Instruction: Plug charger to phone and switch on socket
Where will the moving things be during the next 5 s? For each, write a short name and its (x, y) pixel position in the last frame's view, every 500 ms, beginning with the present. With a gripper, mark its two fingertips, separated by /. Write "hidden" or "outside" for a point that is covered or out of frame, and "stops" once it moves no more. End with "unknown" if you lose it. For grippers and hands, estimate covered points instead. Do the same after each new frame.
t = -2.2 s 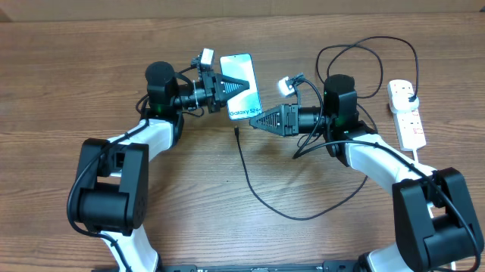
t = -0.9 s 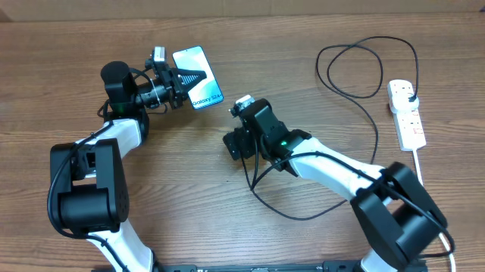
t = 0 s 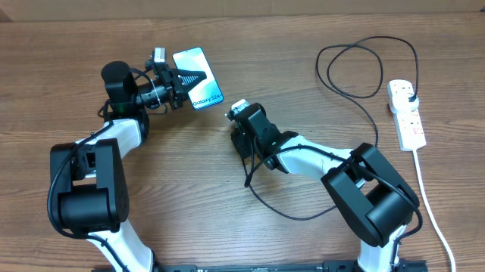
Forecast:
Galaxy smartphone: (198, 78) (199, 78) (202, 79) (219, 76) (220, 74) (217, 72) (215, 71) (218, 72) (217, 71) stops
black charger cable plug: (236, 131) (241, 130) (249, 127) (239, 124) (236, 118) (234, 111) (233, 106) stops
robot's left gripper: (205, 76)/(204, 75) (204, 76)/(204, 76) (210, 77)/(210, 76) (230, 75)/(230, 75) (224, 69)/(224, 68) (221, 67)/(221, 67) (222, 68)/(222, 67) (224, 69)/(224, 68) (224, 68)/(224, 68) (219, 66)/(219, 66) (219, 66)/(219, 65)
robot's right gripper: (236, 136)/(246, 130) (246, 142)/(246, 142) (252, 133)/(252, 133) (242, 131)/(242, 131) (240, 122)/(240, 122) (239, 113)/(239, 113) (238, 111)/(238, 111) stops

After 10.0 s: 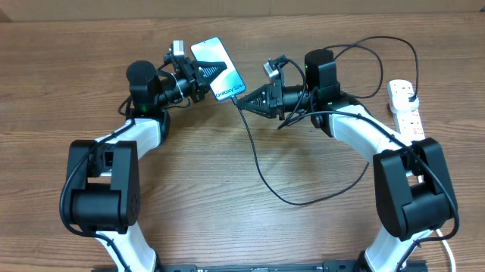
Galaxy smartphone: (218, 69) (221, 71) (222, 72) (223, 73) (224, 74) (228, 76) (230, 77) (232, 79) (234, 90) (233, 98) (234, 110)
black charger cable plug: (235, 100) (236, 104) (236, 105) (237, 106) (238, 107) (241, 109) (242, 111) (242, 114) (242, 124) (239, 132) (238, 142)
robot's left gripper: (225, 66)/(225, 66) (228, 69)/(228, 68) (231, 70)/(231, 70) (231, 71)/(231, 71) (231, 71)/(231, 71) (238, 74)/(238, 73) (238, 75)/(238, 74) (240, 78)/(240, 78) (237, 86)/(238, 86) (240, 97)/(240, 97) (238, 109)/(238, 109)
robot's right gripper: (240, 103)/(240, 103) (240, 99)/(240, 99) (253, 91)/(255, 95) (248, 107)/(253, 110) (240, 113)/(242, 113) (240, 113)/(241, 113) (241, 114)/(241, 114) (239, 112)/(244, 113) (262, 107)/(272, 109) (271, 115)/(289, 118) (272, 117)/(292, 119)

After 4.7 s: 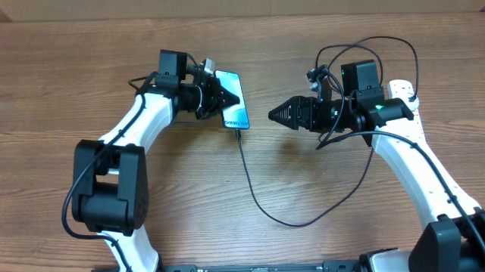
Galaxy smartphone: (232, 100) (236, 116) (233, 118) (230, 121) stops
black charger cable plug: (238, 134) (239, 147) (236, 150) (235, 151) stops
robot's left gripper: (237, 100)/(237, 100) (239, 118)/(240, 117) (233, 120)/(237, 118) (220, 124)/(238, 117) (190, 137)/(220, 125) (188, 93)/(223, 87) (213, 88)/(249, 88) (213, 88)/(249, 88) (213, 88)/(249, 88) (213, 88)/(249, 88) (209, 96)/(246, 95)
robot's right gripper: (272, 116)/(291, 119) (273, 119)/(293, 121) (274, 120)/(294, 122) (276, 119)/(298, 121) (346, 95)/(370, 111) (428, 77)/(450, 103) (429, 101)/(429, 101) (421, 111)/(421, 111) (416, 111)/(416, 111) (411, 115)/(411, 115) (395, 132)/(395, 132)

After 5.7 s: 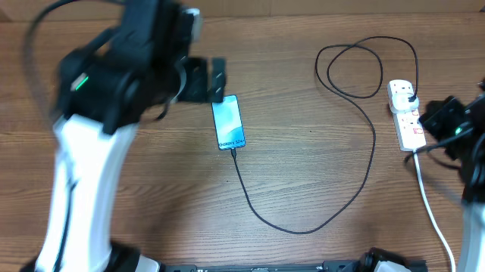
robot's left gripper: (168, 82)/(218, 85) (120, 137)/(176, 140) (104, 206)/(156, 205) (106, 215)/(157, 213) (76, 213)/(129, 203) (94, 159)/(136, 149) (109, 158)/(146, 148) (124, 166)/(155, 154) stops
robot's right gripper: (425, 107)/(425, 107) (329, 146)/(368, 132) (326, 158)/(364, 145) (326, 158)/(364, 145) (326, 158)/(364, 145) (326, 158)/(364, 145) (326, 158)/(364, 145) (326, 158)/(364, 145) (326, 158)/(364, 145) (326, 158)/(364, 145) (328, 152)/(368, 138)

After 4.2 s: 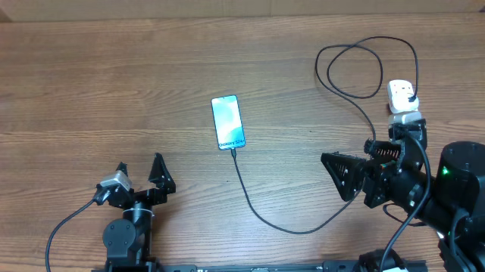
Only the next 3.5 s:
robot's right gripper: (326, 158)/(364, 145) (326, 158)/(364, 145) (327, 155)/(366, 140) (317, 170)/(352, 152) (314, 169)/(349, 151) (318, 167)/(353, 151) (324, 162)/(361, 150) (324, 162)/(361, 150)

